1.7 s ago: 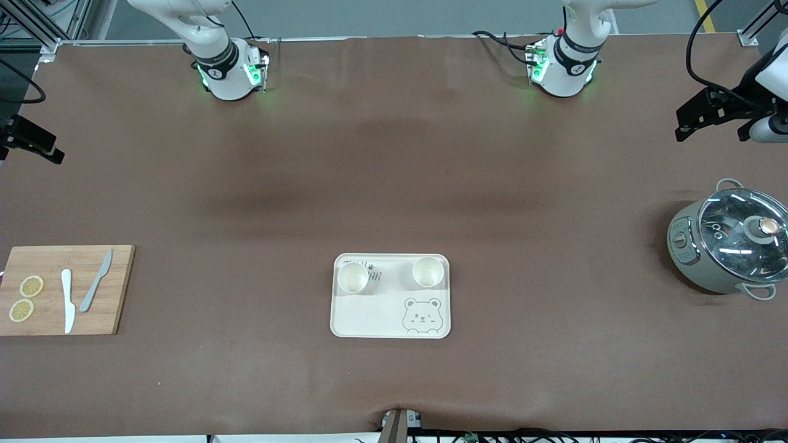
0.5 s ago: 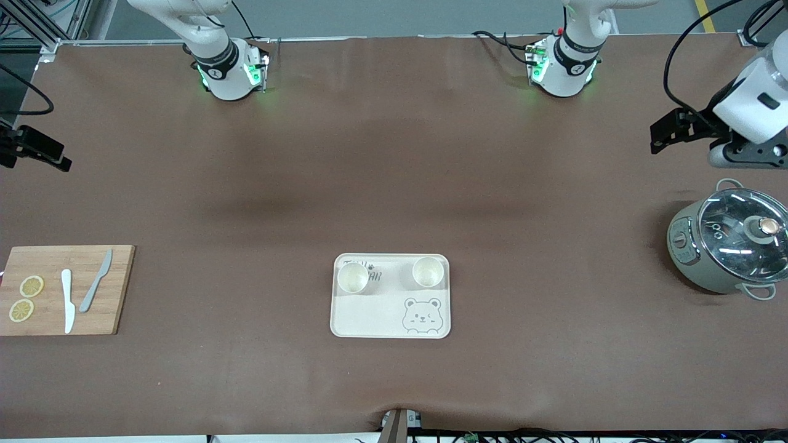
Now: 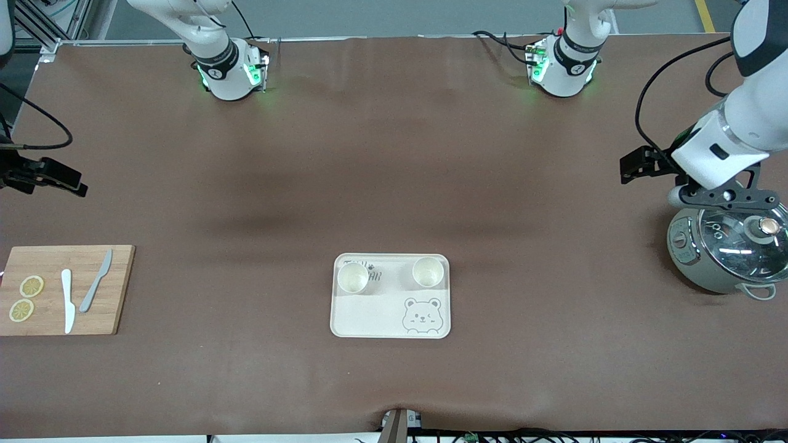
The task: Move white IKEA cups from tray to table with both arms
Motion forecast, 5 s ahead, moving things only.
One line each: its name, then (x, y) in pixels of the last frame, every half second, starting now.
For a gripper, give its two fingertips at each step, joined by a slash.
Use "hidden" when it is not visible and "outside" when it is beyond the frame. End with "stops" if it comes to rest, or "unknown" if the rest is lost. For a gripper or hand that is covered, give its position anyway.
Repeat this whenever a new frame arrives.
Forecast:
white cup: (427, 272) (427, 272) (427, 272) (427, 272) (427, 272) (427, 272) (427, 272) (427, 272) (425, 275) (426, 282) (449, 300)
robot's left gripper: (623, 180)/(673, 184) (575, 192)/(620, 199) (508, 224)/(549, 222) (474, 252)/(510, 249) (448, 270)/(482, 267) (432, 278)/(463, 276) (426, 281)/(449, 280) (427, 281)/(447, 280) (428, 276)/(430, 276) (435, 286)/(437, 286) (456, 301)/(458, 301)
robot's right gripper: (36, 190)/(84, 192) (65, 212)/(110, 214) (68, 215)/(112, 217) (92, 232)/(132, 236) (143, 257)/(175, 264) (193, 254)/(224, 267) (216, 254)/(244, 273) (259, 260)/(283, 285) (308, 249)/(330, 275) (329, 247)/(350, 272) (344, 259)/(355, 272)

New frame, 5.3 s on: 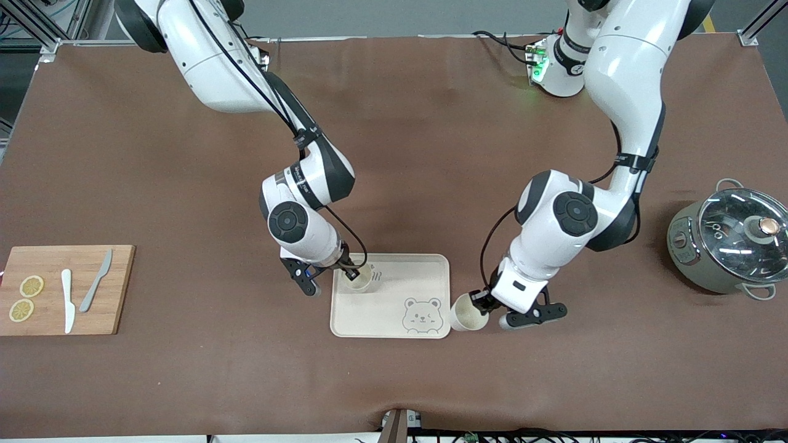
white cup: (358, 277) (352, 277) (311, 270) (230, 276) (188, 255) (182, 255) (172, 251) stops
white cup: (468, 313) (506, 314) (546, 301) (571, 287) (571, 282) stops
robot's left gripper: (481, 312)/(482, 312) (520, 312)/(521, 312) (558, 300)/(559, 300) (584, 285)/(586, 285) (585, 280)/(586, 280) (587, 279)/(588, 279) (585, 288)/(609, 281) (610, 286)/(645, 276) (640, 256)/(681, 246) (673, 223)/(719, 214) (676, 216)/(724, 207)
robot's right gripper: (350, 264)/(352, 266) (344, 266)/(345, 267) (305, 259)/(306, 259) (217, 268)/(218, 268) (173, 250)/(174, 250) (166, 250)/(167, 251) (157, 247)/(158, 247) (132, 265)/(154, 270) (45, 253)/(84, 259) (33, 204)/(77, 207) (41, 161)/(88, 163)

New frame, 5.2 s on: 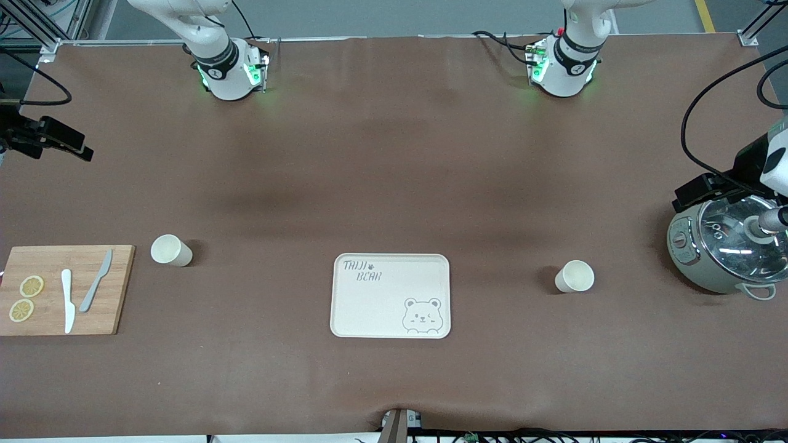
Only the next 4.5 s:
robot's left gripper: (677, 209)/(726, 201) (664, 200)/(713, 192) (658, 187)/(708, 181) (665, 172)/(716, 166) (669, 154)/(723, 148) (657, 132)/(711, 128) (670, 122)/(725, 117) (682, 133)/(734, 129) (683, 139)/(736, 133) (679, 145)/(732, 140)

